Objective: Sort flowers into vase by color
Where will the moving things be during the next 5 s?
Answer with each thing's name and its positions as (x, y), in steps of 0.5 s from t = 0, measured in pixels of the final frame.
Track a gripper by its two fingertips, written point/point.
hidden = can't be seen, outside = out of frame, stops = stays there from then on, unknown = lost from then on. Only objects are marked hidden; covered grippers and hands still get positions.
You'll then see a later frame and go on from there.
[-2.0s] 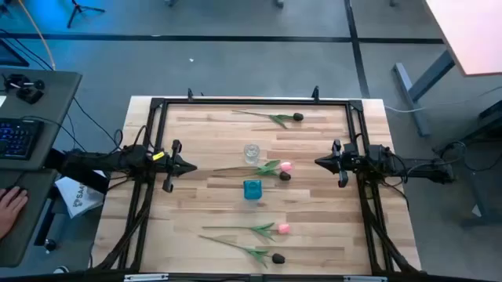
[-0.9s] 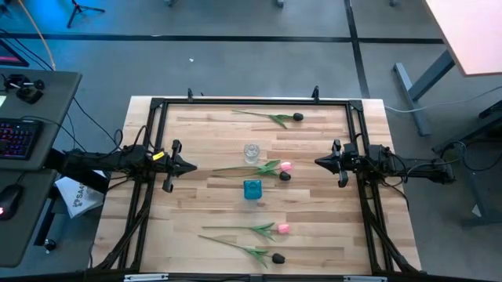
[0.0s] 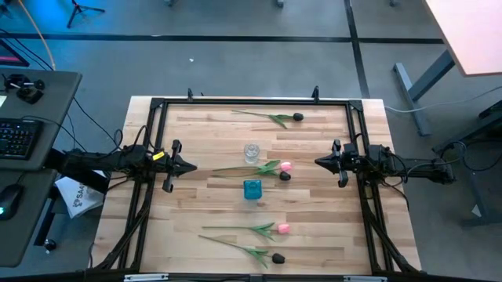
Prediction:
black camera: hidden hidden hidden hidden hidden hidden hidden (285, 277) (282, 261) stops
robot's right gripper: (315, 161)/(315, 161) (315, 161)/(315, 161) (315, 161)/(315, 161) (315, 161)/(315, 161) (317, 157)/(317, 157) (325, 123)/(325, 123) (280, 120)/(280, 120) (261, 113)/(269, 113) (268, 111)/(273, 105) (270, 117)/(273, 109) (272, 119)/(274, 114)

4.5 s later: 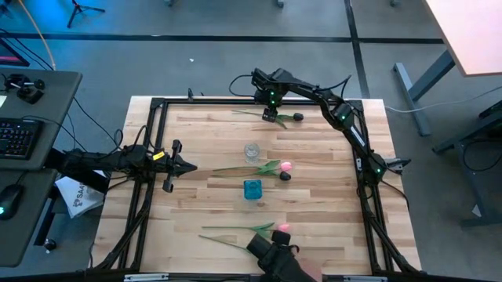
black tulip: (274, 118) (273, 112) (272, 107) (266, 117) (268, 127) (274, 121) (280, 124) (291, 130) (276, 130) (258, 122) (252, 120)
black camera: (279, 259) (281, 261) (282, 263) (267, 274) hidden hidden hidden hidden hidden hidden hidden
robot's left gripper: (197, 168)/(197, 168) (197, 168)/(197, 168) (197, 168)/(197, 168) (197, 168)/(197, 168) (197, 168)/(197, 168) (187, 134)/(187, 134) (222, 131)/(222, 133) (249, 131)/(249, 138) (264, 122)/(264, 131) (237, 120)/(237, 118) (234, 128)/(235, 122)
robot's right gripper: (270, 117)/(273, 109) (272, 119)/(274, 114) (272, 107)/(272, 107) (260, 118)/(260, 118) (265, 126)/(265, 126) (271, 121)/(271, 121) (283, 125)/(283, 125) (297, 133)/(297, 133) (274, 130)/(274, 130) (255, 122)/(255, 122) (243, 115)/(243, 115)

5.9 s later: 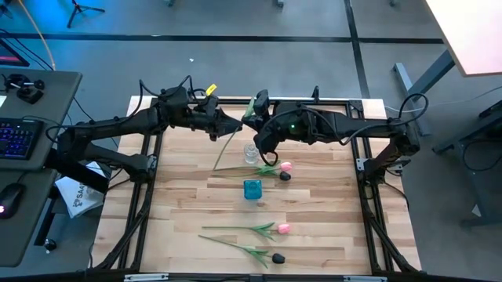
black tulip: (244, 119) (239, 111) (215, 80) (225, 95) (248, 105) (255, 111) (258, 122) (264, 124) stops
robot's left gripper: (242, 128)/(243, 124) (242, 123)/(242, 123) (213, 92)/(213, 92) (229, 109)/(229, 109) (252, 116)/(252, 116) (256, 122)/(256, 122) (253, 129)/(254, 133) (228, 126)/(231, 133) (224, 130)/(227, 136) (228, 130)/(230, 135) (229, 135)/(231, 140)
robot's right gripper: (243, 120)/(243, 120) (243, 122)/(242, 121) (257, 114)/(258, 103) (292, 112)/(297, 101) (297, 106)/(303, 96) (298, 107)/(304, 97) (299, 109)/(305, 99) (303, 133)/(308, 124) (285, 184)/(287, 176) (278, 178)/(279, 170) (278, 181)/(278, 172)

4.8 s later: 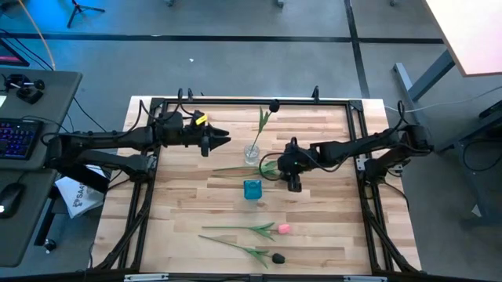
black tulip: (260, 174) (260, 174) (260, 174) (266, 178) (277, 186) (284, 180) (285, 165) (268, 166) (263, 162) (256, 154) (247, 144)
pink tulip: (263, 167) (263, 167) (263, 167) (267, 172) (276, 181) (278, 185) (272, 186) stops
blue square glass vase: (253, 190) (253, 190) (253, 190) (253, 190) (253, 197) (253, 204) stops
robot's left gripper: (229, 134)/(231, 139) (228, 135)/(231, 140) (228, 136)/(230, 141) (228, 136)/(230, 141) (226, 130)/(229, 135) (226, 128)/(228, 134) (225, 133)/(225, 143) (239, 146)/(239, 157) (246, 155)/(247, 166) (247, 154)/(247, 162) (242, 159)/(242, 160)
robot's right gripper: (278, 178)/(278, 169) (277, 184)/(276, 176) (277, 183)/(277, 174) (276, 181)/(276, 175) (296, 188)/(295, 188) (298, 176)/(298, 176) (303, 164)/(303, 164) (291, 163)/(291, 163) (283, 158)/(283, 158) stops

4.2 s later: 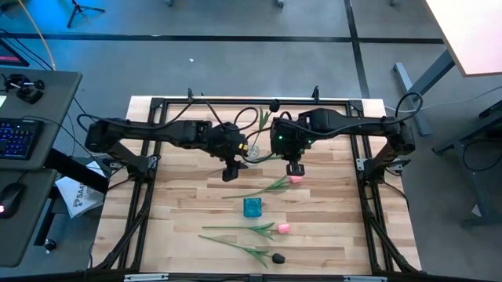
black tulip: (261, 160) (252, 150) (243, 140) (234, 130) (244, 111) (249, 100) (247, 100) (248, 100) (248, 100) (250, 106) (252, 112)
robot's left gripper: (247, 156)/(247, 167) (247, 159)/(247, 160) (228, 158)/(228, 158) (230, 138)/(230, 138) (242, 119)/(242, 119) (254, 114)/(254, 114) (250, 116)/(250, 116) (253, 115)/(253, 115) (254, 116)/(254, 116) (249, 133)/(248, 136) (217, 126)/(217, 128)
robot's right gripper: (283, 158)/(282, 158) (282, 159)/(282, 158) (284, 151)/(285, 144) (305, 135)/(310, 123) (295, 133)/(300, 123) (284, 138)/(288, 128) (260, 108)/(265, 101) (247, 110)/(250, 102) (248, 109)/(249, 108) (267, 123)/(268, 122) (260, 141)/(260, 140)

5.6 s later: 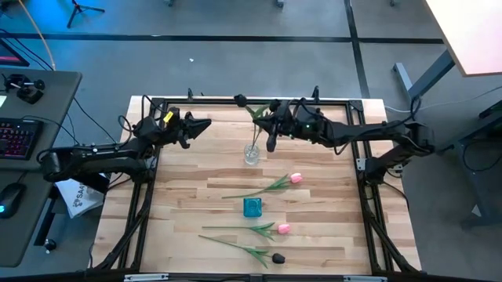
black tulip: (253, 119) (248, 121) (240, 122) (234, 125) stops
black tulip: (252, 251) (252, 251) (252, 251) (252, 251) (252, 251) (252, 251) (252, 251) (252, 251) (246, 238) (232, 206) (235, 153)
robot's left gripper: (211, 121)/(211, 122) (211, 121)/(211, 122) (211, 123)/(210, 125) (215, 156)/(215, 158) (204, 193)/(203, 194) (224, 238)/(221, 247) (243, 243)/(240, 252) (248, 248)/(245, 257) (244, 248)/(244, 249) (228, 214)/(228, 214) (237, 158)/(237, 158)
robot's right gripper: (253, 120)/(253, 120) (251, 127)/(253, 123) (273, 150)/(277, 134) (287, 205)/(292, 193) (278, 204)/(285, 191) (305, 223)/(308, 205) (309, 228)/(312, 210) (308, 226)/(311, 208) (306, 225)/(311, 206) (304, 221)/(309, 202) (296, 205)/(303, 188)

